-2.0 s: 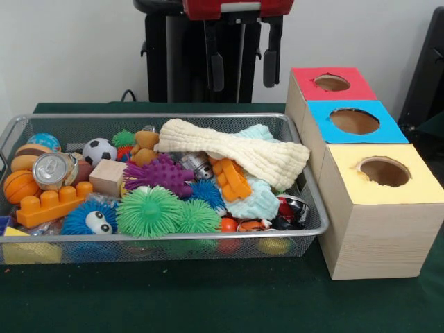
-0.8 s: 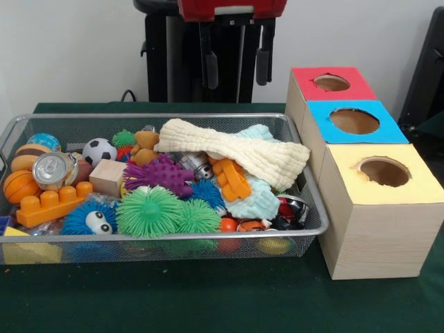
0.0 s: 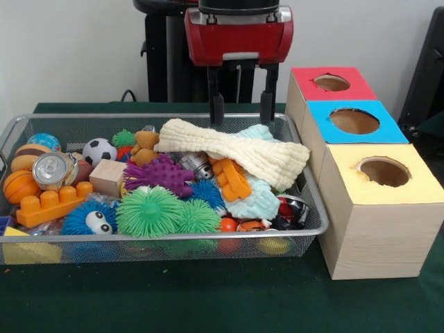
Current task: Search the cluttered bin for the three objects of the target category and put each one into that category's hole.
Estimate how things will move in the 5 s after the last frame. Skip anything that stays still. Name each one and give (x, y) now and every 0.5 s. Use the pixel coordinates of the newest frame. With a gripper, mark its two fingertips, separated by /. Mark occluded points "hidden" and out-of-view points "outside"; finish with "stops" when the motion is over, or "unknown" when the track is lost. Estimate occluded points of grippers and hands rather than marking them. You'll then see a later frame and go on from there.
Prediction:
orange building block: (230, 178) (230, 178) (230, 178) (230, 178) (230, 178) (230, 178) (230, 178) (239, 185) (237, 184) stops
gripper: (256, 123)/(220, 126) (258, 137)/(223, 139) (266, 151)/(232, 153) (269, 168)/(237, 170) (270, 172)/(240, 174) (253, 161)/(226, 163) (239, 156)/(214, 157) (253, 173)/(230, 174) (247, 177)/(223, 176) (244, 173)/(221, 173) (233, 173)/(227, 173)

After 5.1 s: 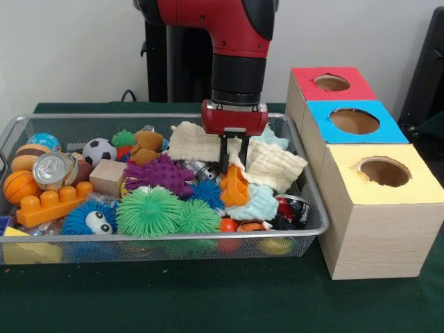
cream cloth: (237, 155) (236, 150) (225, 133) (224, 133) (226, 133) (213, 120) (209, 103) (204, 98) (191, 105) (169, 116) (167, 120)
orange building block: (234, 184) (230, 173) (211, 151) (207, 150) (210, 150) (194, 136) (187, 119) (180, 115) (163, 125) (139, 137) (137, 141)
light blue cloth: (253, 176) (252, 172) (241, 169) (240, 169) (241, 169) (245, 169) stops
gripper: (234, 173)/(227, 173) (232, 171)/(226, 171) (215, 137)/(208, 137) (207, 135)/(200, 135) (212, 137)/(205, 137) (205, 129)/(197, 129) (189, 106)/(181, 105) (190, 94)/(182, 93) (180, 99)/(172, 98) (147, 116)/(139, 116) (137, 121)/(128, 121)

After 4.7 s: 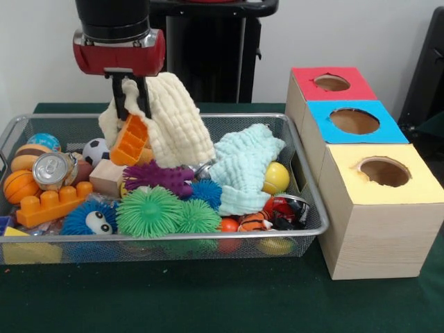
cream cloth: (161, 119) (170, 121) (155, 128) (144, 136) (139, 139) (131, 144) (128, 151) (121, 192) (121, 196) stops
orange building block: (130, 139) (141, 142) (120, 149) (106, 158) (104, 161) (96, 166) (92, 176) (91, 214) stops
gripper: (134, 120)/(126, 120) (145, 123)/(137, 123) (125, 130)/(117, 130) (113, 138)/(105, 138) (110, 140)/(102, 141) (102, 146)/(94, 146) (97, 155)/(89, 155) (99, 163)/(67, 164) (99, 170)/(67, 171) (148, 165)/(115, 167) (224, 154)/(194, 157)

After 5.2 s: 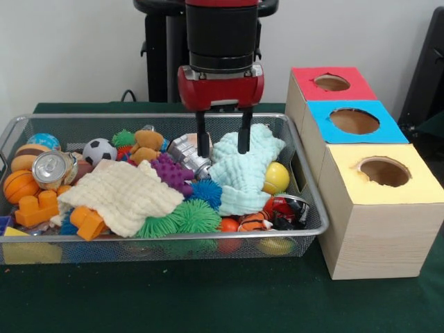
light blue cloth: (245, 169) (245, 169) (245, 169) (245, 169) (246, 169) (246, 169) (246, 169) (243, 171) (239, 173) (239, 173) (235, 170)
gripper: (236, 153)/(207, 157) (223, 165)/(196, 167) (216, 184)/(189, 185) (229, 178)/(203, 178) (233, 163)/(209, 163) (247, 159)/(223, 158) (266, 165)/(242, 164) (253, 175)/(230, 173) (244, 189)/(220, 187) (237, 191)/(225, 190) (226, 191)/(225, 191)

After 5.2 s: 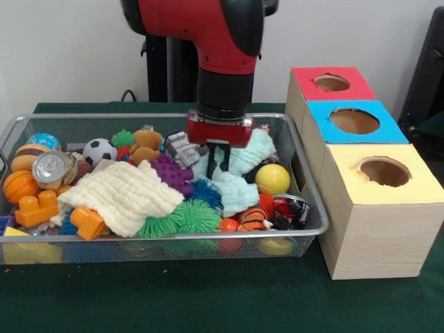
light blue cloth: (233, 169) (205, 164) (171, 157) (185, 164) (187, 166) (187, 166) (191, 169) (195, 172) (198, 171) stops
gripper: (219, 186)/(219, 186) (162, 153)/(161, 153) (138, 161)/(138, 161) (156, 168)/(155, 168) (159, 169)/(158, 169) (160, 170)/(160, 170) (166, 172)/(166, 172) (180, 172)/(153, 173) (188, 167)/(161, 168) (225, 141)/(198, 144) (254, 138)/(227, 141)

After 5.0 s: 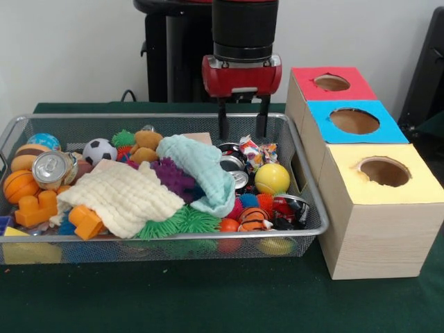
gripper: (254, 138)/(227, 141) (248, 147)/(223, 149) (241, 139)/(217, 140) (260, 129)/(238, 130) (285, 136)/(264, 138) (277, 149)/(255, 150) (271, 155)/(250, 155) (267, 160)/(247, 161) (259, 161)/(249, 162) (250, 162)/(250, 162) (256, 149)/(256, 149)

